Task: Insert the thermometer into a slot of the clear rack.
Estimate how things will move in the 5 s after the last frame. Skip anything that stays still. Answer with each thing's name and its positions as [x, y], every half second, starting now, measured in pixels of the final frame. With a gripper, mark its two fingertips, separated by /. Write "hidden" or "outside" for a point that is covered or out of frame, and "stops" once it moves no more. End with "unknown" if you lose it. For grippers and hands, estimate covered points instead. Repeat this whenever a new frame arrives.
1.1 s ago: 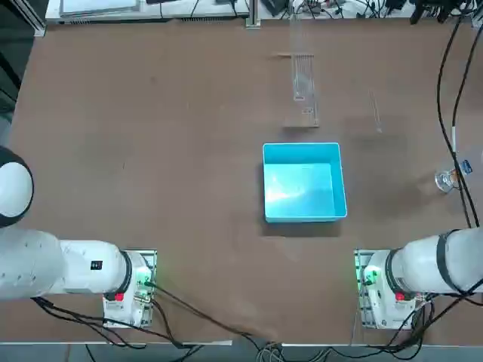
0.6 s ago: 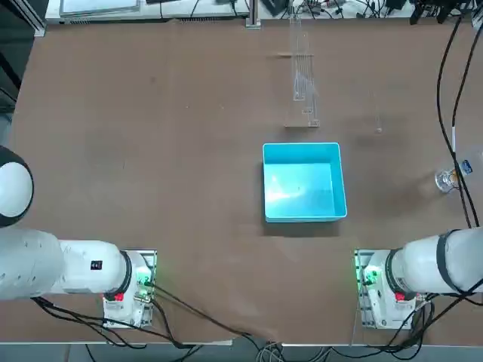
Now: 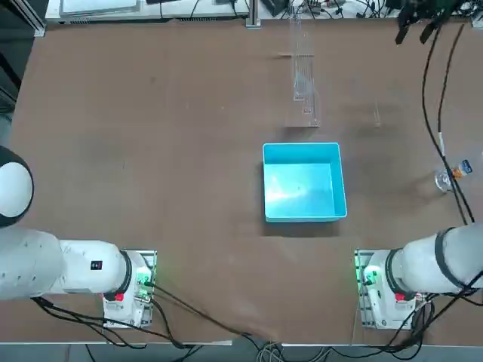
thin glass thermometer: [377, 112] [377, 112] [377, 112] [377, 112] [377, 112] [377, 112] [377, 112] [376, 112] [376, 110] [374, 100] [360, 83]
right gripper: [398, 44]/[422, 43] [378, 70]/[399, 69] [373, 84]/[392, 83] [375, 96]/[392, 94] [371, 101]/[388, 99] [365, 103]/[381, 102] [366, 106]/[378, 105] [367, 107]/[375, 106] [368, 105]/[373, 104] [366, 93]/[372, 92] [353, 75]/[361, 75]

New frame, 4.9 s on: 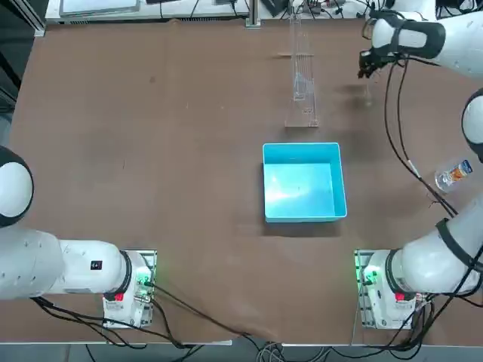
thin glass thermometer: [368, 86] [344, 77] [326, 72] [316, 71] [312, 72] [310, 74] [309, 75] [307, 77] stops
right gripper: [359, 78]/[367, 78] [339, 68]/[346, 69] [324, 61]/[331, 64] [314, 60]/[321, 63] [309, 62]/[316, 65] [307, 62]/[315, 65] [306, 62]/[315, 65] [304, 61]/[315, 65] [336, 53]/[352, 54] [367, 45]/[389, 43] [394, 34]/[420, 32]

